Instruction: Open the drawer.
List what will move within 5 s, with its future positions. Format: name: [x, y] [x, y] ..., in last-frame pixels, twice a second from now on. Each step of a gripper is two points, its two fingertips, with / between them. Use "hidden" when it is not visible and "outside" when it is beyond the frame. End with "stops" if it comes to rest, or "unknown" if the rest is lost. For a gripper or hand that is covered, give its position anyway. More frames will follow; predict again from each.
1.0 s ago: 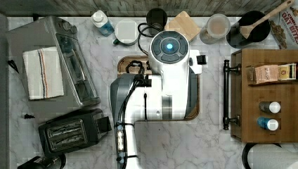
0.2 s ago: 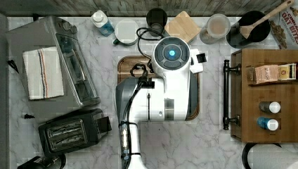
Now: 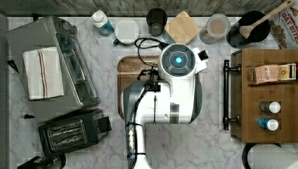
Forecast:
wooden drawer with black handle: [261, 95] [261, 95] [261, 95] [261, 95] [261, 95] [261, 95] [261, 95] [261, 95] [261, 95] [260, 95] [254, 95]
gripper: [184, 81]/[162, 73] [206, 86]/[184, 83] [237, 91]/[215, 86] [237, 90]/[215, 87] [243, 90]/[220, 89] [240, 94]/[219, 92] [238, 92]/[217, 87] [237, 91]/[217, 88] [231, 97]/[212, 93] [230, 97]/[211, 94] [225, 96]/[206, 94]

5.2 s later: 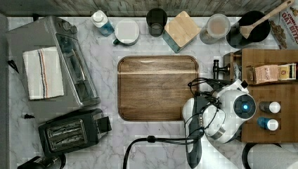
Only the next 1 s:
wooden drawer with black handle: [252, 95] [236, 95] [220, 95]
gripper: [221, 95]/[202, 93] [207, 94]/[189, 89] [185, 94]/[168, 89]

